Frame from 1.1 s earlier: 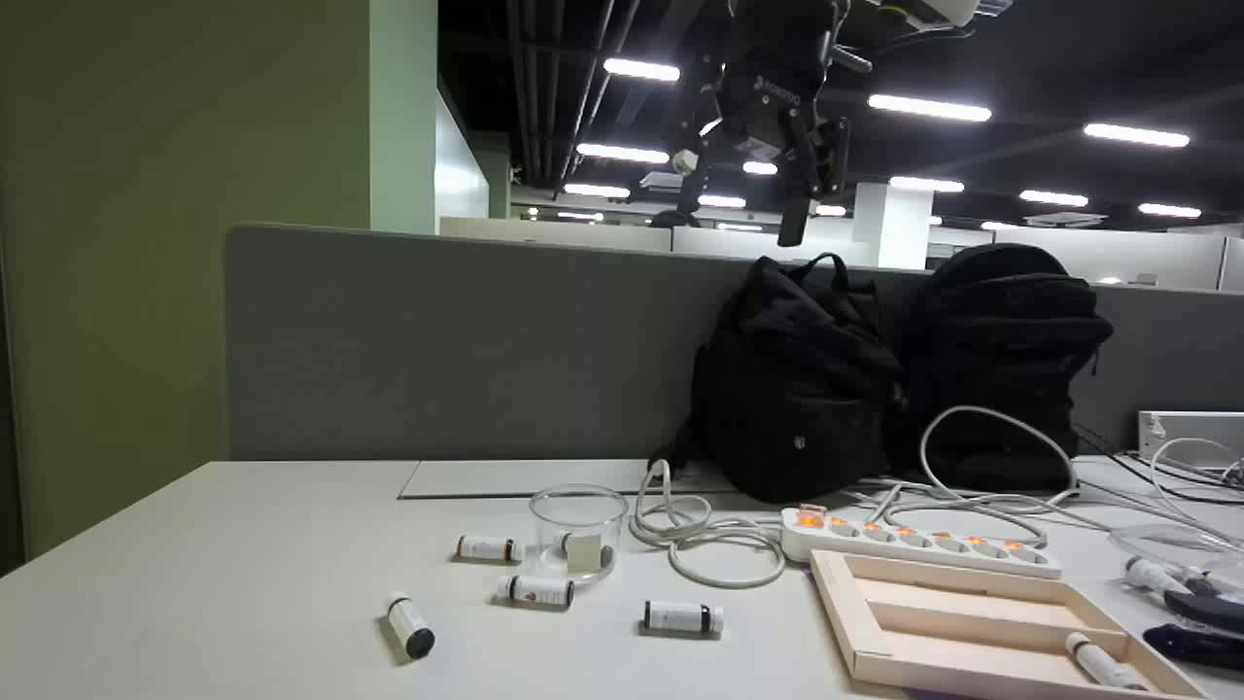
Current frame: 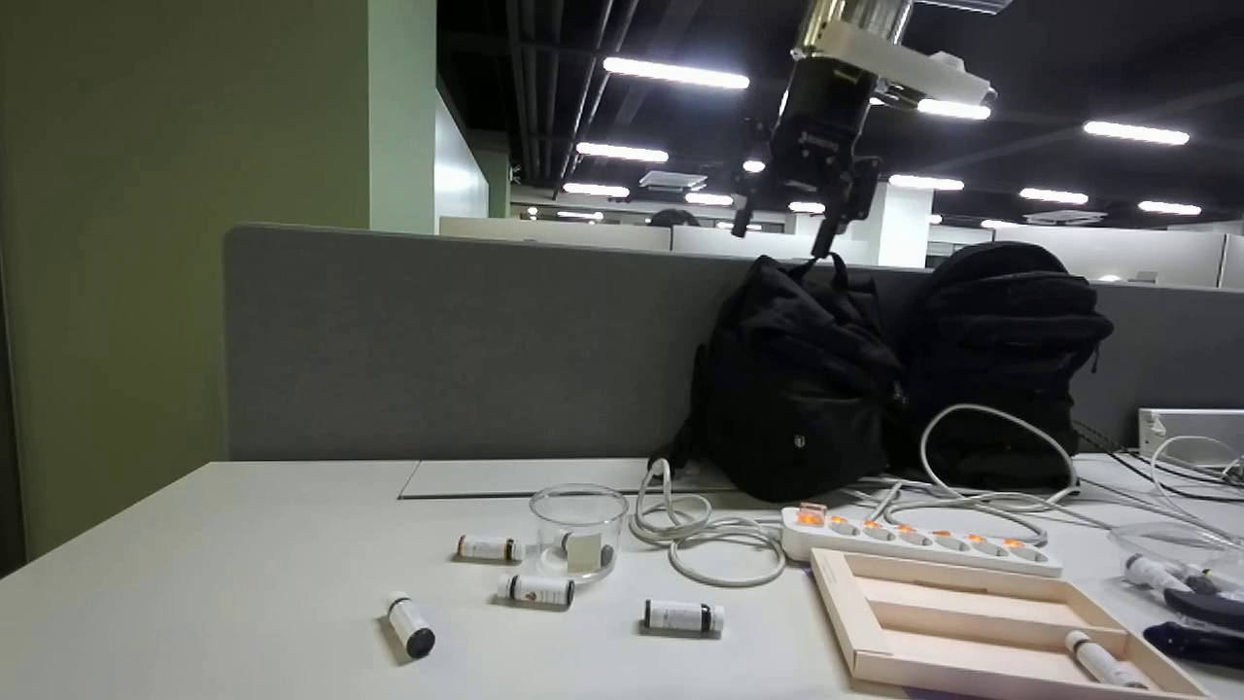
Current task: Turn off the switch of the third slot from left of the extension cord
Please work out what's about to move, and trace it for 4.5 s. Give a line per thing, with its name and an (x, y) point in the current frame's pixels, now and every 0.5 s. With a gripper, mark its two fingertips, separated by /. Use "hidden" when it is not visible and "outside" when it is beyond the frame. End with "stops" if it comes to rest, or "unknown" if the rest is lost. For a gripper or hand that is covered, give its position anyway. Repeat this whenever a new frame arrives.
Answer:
black robot gripper: (737, 235)/(818, 257) (772, 303)/(842, 321) (808, 370)/(865, 386) (840, 432)/(884, 444) (860, 471)/(881, 478) (874, 505)/(879, 507) (871, 520)/(877, 522) (869, 524)/(875, 526) (860, 512)/(866, 514) (845, 487)/(851, 489)

